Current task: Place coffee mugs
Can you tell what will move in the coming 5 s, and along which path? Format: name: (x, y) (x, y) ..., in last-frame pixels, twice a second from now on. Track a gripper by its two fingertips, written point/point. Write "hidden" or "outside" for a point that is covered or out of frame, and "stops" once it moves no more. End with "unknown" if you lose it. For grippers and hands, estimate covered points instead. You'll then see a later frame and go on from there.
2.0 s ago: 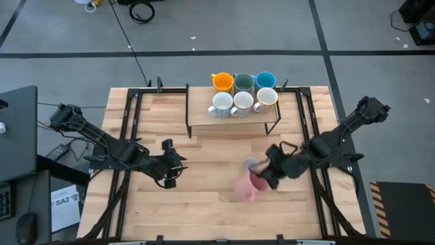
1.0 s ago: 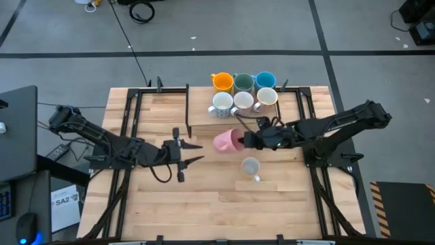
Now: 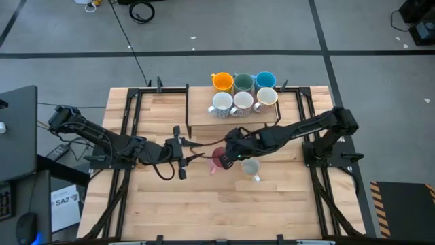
pink mug: (220, 158) (222, 158) (226, 159) stops
robot's left gripper: (203, 145)/(204, 153) (200, 148)/(201, 155) (198, 149)/(199, 156) (198, 149)/(199, 156) (198, 149)/(199, 156) (198, 149)/(199, 156) (198, 149)/(199, 156) (195, 152)/(197, 158) (201, 158)/(202, 164) (211, 161)/(213, 167) (217, 159)/(220, 165)
robot's right gripper: (226, 152)/(227, 152) (226, 153)/(227, 152) (233, 153)/(234, 152) (235, 152)/(236, 151) (235, 153)/(237, 151) (234, 153)/(237, 151) (235, 156)/(238, 153) (235, 152)/(238, 150) (237, 144)/(240, 140) (237, 148)/(239, 145) (237, 148)/(239, 145)

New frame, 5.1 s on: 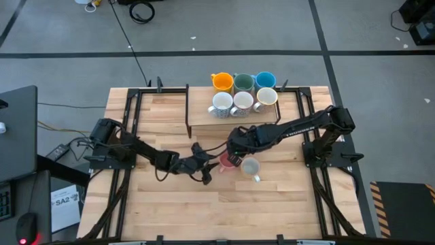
robot's left gripper: (217, 158)/(220, 163) (218, 157)/(220, 162) (218, 156)/(220, 162) (217, 148)/(220, 153) (217, 148)/(220, 153) (217, 156)/(219, 162) (216, 166)/(217, 172) (217, 166)/(218, 172) (217, 158)/(219, 163) (216, 158)/(217, 164) (216, 160)/(217, 166)
robot's right gripper: (236, 148)/(239, 145) (236, 147)/(239, 144) (237, 153)/(240, 150) (240, 159)/(242, 156) (243, 157)/(246, 154) (243, 150)/(246, 147) (238, 148)/(240, 145) (237, 151)/(239, 147) (238, 157)/(240, 153) (238, 159)/(239, 156) (242, 153)/(244, 149)

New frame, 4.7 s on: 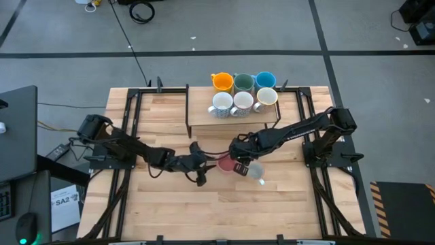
pink mug: (226, 163) (227, 163) (227, 162) (226, 161) (222, 160) (216, 156) (208, 151) (201, 141) (192, 111) (193, 90) (197, 89)
robot's left gripper: (215, 160)/(217, 165) (222, 162)/(222, 169) (232, 162)/(231, 169) (228, 168)/(227, 174) (223, 167)/(223, 173) (221, 169)/(221, 170) (210, 168)/(210, 169) (198, 153)/(198, 154) (191, 121)/(190, 122) (189, 98)/(189, 99) (194, 98)/(193, 99)
robot's right gripper: (239, 159)/(241, 155) (244, 151)/(246, 147) (253, 139)/(255, 135) stops

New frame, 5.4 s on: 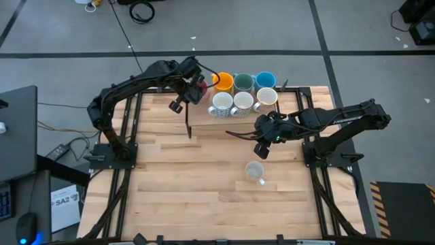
robot's left gripper: (196, 99)/(195, 100) (197, 101)/(196, 101) (198, 100)/(197, 101) (199, 99)/(198, 100) (200, 97)/(199, 99) (201, 96)/(199, 99) (201, 94)/(200, 98) (200, 92)/(198, 95) (197, 89)/(195, 93) (183, 109)/(182, 114) (184, 132)/(183, 137)
robot's right gripper: (251, 138)/(253, 134) (251, 138)/(253, 134) (251, 138)/(253, 134) (251, 138)/(253, 134) (251, 138)/(253, 134) (251, 138)/(253, 134) (251, 138)/(253, 134) (251, 138)/(253, 134) (251, 141)/(253, 137) (252, 146)/(253, 142) (253, 155)/(253, 151)

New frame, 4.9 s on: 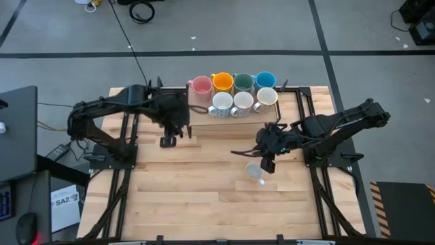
small pale grey mug: (255, 171) (255, 171) (255, 171) (255, 171) (255, 171) (255, 171) (256, 171) (256, 170) (250, 161) (254, 158) (258, 154)
robot's left gripper: (183, 127)/(182, 131) (197, 160)/(195, 164) (204, 166)/(203, 169) (206, 165)/(205, 169) (206, 165)/(205, 169) (206, 165)/(205, 169) (206, 165)/(205, 169) (206, 165)/(205, 169) (211, 160)/(210, 164) stops
robot's right gripper: (253, 154)/(254, 149) (252, 162)/(253, 157) (255, 166)/(255, 161) (253, 165)/(253, 161) (248, 167)/(248, 162) (251, 162)/(252, 158) (255, 164)/(255, 160) (257, 162)/(257, 161) (255, 156)/(256, 155) (257, 152)/(258, 152) (264, 149)/(264, 149)

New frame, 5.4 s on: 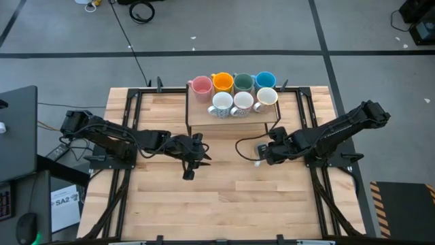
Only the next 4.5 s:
small pale grey mug: (262, 152) (266, 152) (267, 154) (268, 154) (268, 154) (268, 154) (265, 153) (254, 151) stops
robot's left gripper: (212, 160)/(211, 164) (212, 160)/(211, 164) (212, 160)/(211, 164) (212, 160)/(211, 164) (212, 160)/(211, 164) (212, 160)/(211, 164) (212, 160)/(211, 164) (217, 159)/(216, 163) (227, 163)/(226, 167) (231, 152)/(232, 160)
robot's right gripper: (269, 147)/(270, 147) (273, 149)/(275, 149) (274, 151)/(276, 150) (273, 152)/(278, 151) (270, 149)/(278, 146) (267, 148)/(272, 142) (269, 148)/(271, 145) (261, 147)/(262, 147) stops

